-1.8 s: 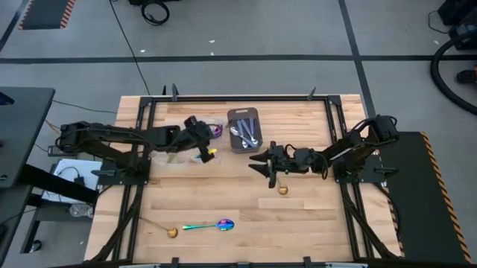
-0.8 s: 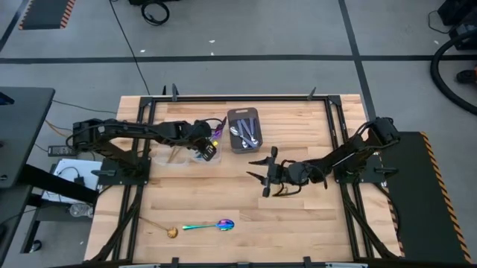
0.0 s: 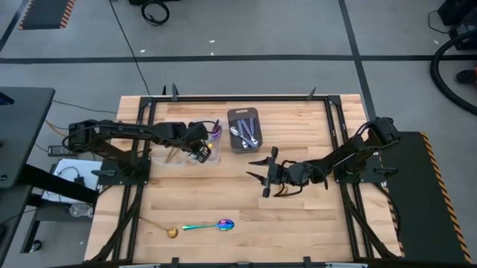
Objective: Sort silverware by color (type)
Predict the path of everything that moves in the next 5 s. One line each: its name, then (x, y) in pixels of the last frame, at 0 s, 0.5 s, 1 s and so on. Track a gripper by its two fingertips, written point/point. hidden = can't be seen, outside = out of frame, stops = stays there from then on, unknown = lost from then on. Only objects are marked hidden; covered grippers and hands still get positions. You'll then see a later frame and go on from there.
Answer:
robot's left gripper: (200, 147)/(201, 147) (199, 145)/(202, 148) (214, 156)/(214, 163) (211, 196)/(211, 203) (211, 210)/(210, 217) (214, 213)/(212, 226) (212, 215)/(211, 228) (212, 215)/(211, 228) (214, 219)/(214, 229) (217, 218)/(216, 225) (215, 210)/(215, 211)

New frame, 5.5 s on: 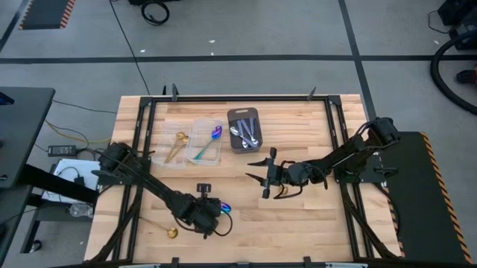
iridescent spoon: (208, 208) (203, 199) (199, 189) (196, 166) (198, 147) (201, 138) (202, 133) (204, 134) (205, 137) (207, 139) (207, 141)
robot's left gripper: (212, 205)/(212, 206) (207, 197)/(207, 199) (203, 187)/(203, 189) (198, 167)/(198, 168) (199, 144)/(200, 145) (208, 135)/(209, 136) (205, 130)/(206, 131) (206, 132)/(207, 133) (208, 134)/(209, 135) (208, 132)/(213, 138) (196, 137)/(200, 144)
robot's right gripper: (246, 173)/(247, 164) (246, 173)/(247, 164) (246, 173)/(247, 164) (245, 173)/(247, 164) (246, 174)/(247, 165) (253, 174)/(256, 164) stops

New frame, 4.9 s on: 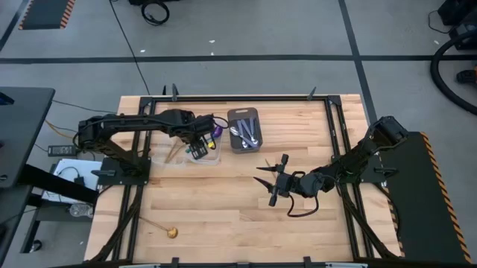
gold spoon: (277, 179) (277, 179) (277, 179) (277, 179) (277, 179) (277, 179) (277, 179) (278, 179) (278, 178) (275, 177) (267, 176)
robot's left gripper: (195, 137)/(199, 144) (195, 143)/(199, 149) (203, 149)/(207, 155) (201, 154)/(203, 161) (202, 168)/(204, 177) (211, 162)/(212, 172) (215, 157)/(217, 167) (215, 157)/(217, 166) (215, 157)/(217, 166) (218, 162)/(219, 172) (228, 165)/(227, 174)
robot's right gripper: (254, 177)/(256, 167) (253, 176)/(256, 167) (253, 176)/(256, 167) (253, 176)/(256, 167) (257, 173)/(260, 165) (272, 177)/(275, 171) (279, 185)/(282, 179) (281, 189)/(283, 184) (282, 188)/(283, 187) (278, 183)/(278, 183) (266, 185)/(266, 185)

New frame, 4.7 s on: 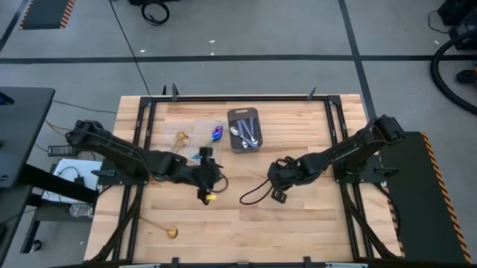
gold spoon: (274, 176) (262, 176) (253, 177) (250, 178) (248, 179) (244, 178) (234, 172) (218, 160) (200, 145) (186, 139) (177, 139)
robot's left gripper: (223, 167)/(222, 176) (231, 168)/(228, 176) (235, 170)/(232, 177) (239, 165)/(236, 170) (238, 167)/(237, 169) (238, 169)/(238, 170) (220, 165)/(219, 166) (202, 158)/(202, 159) (183, 151)/(184, 151) (176, 150)/(177, 151) (167, 153)/(168, 154)
robot's right gripper: (275, 183)/(275, 182) (264, 186)/(264, 185) (260, 185)/(260, 184) (256, 185)/(257, 184) (255, 185)/(255, 184) (251, 184)/(252, 181) (256, 169)/(257, 163) (256, 171)/(258, 165) (253, 173)/(254, 167) stops

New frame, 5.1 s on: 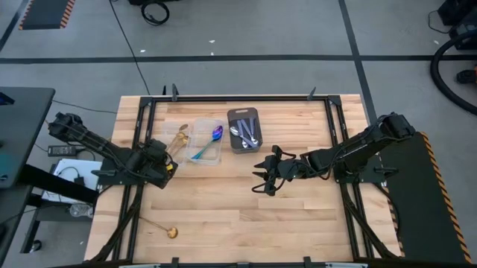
gold spoon: (175, 139) (175, 143) (172, 148) (172, 153) stops
robot's left gripper: (166, 152)/(167, 153) (164, 155)/(165, 155) (163, 158)/(164, 159) (162, 155)/(166, 158) (180, 155)/(183, 160) (180, 196)/(181, 201) (176, 216)/(176, 221) (159, 228)/(159, 233) (158, 231)/(159, 236) (160, 229)/(160, 234) (166, 227)/(166, 233)
robot's right gripper: (253, 173)/(254, 167) (253, 173)/(254, 167) (253, 173)/(254, 167) (253, 173)/(254, 167) (253, 173)/(254, 167) (253, 173)/(254, 167) (247, 163)/(249, 156) (245, 159)/(246, 152) (243, 153)/(244, 147) stops

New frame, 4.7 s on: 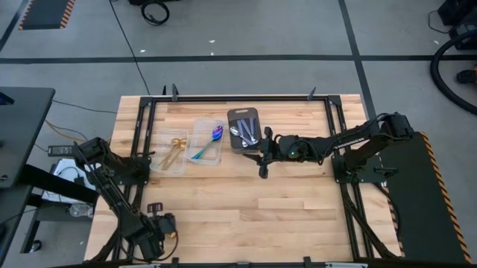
gold spoon: (161, 227) hidden hidden (171, 209) (174, 184) (173, 161) (172, 150) (179, 154) (180, 138) (178, 143) (177, 147)
robot's left gripper: (163, 227)/(163, 232) (168, 227)/(167, 232) (171, 224)/(171, 224) (181, 210)/(181, 211) (181, 178)/(181, 179) (178, 155)/(179, 156) (177, 144)/(177, 144) (185, 147)/(186, 148) (181, 131)/(181, 131) (207, 127)/(207, 127) (219, 143)/(219, 143)
robot's right gripper: (243, 155)/(244, 148) (243, 155)/(244, 149) (243, 156)/(244, 150) (243, 158)/(244, 152) (244, 163)/(245, 157) (245, 165)/(245, 158) (245, 164)/(246, 158) (245, 164)/(246, 158) (245, 165)/(246, 158) (246, 167)/(246, 161) (247, 170)/(248, 163)

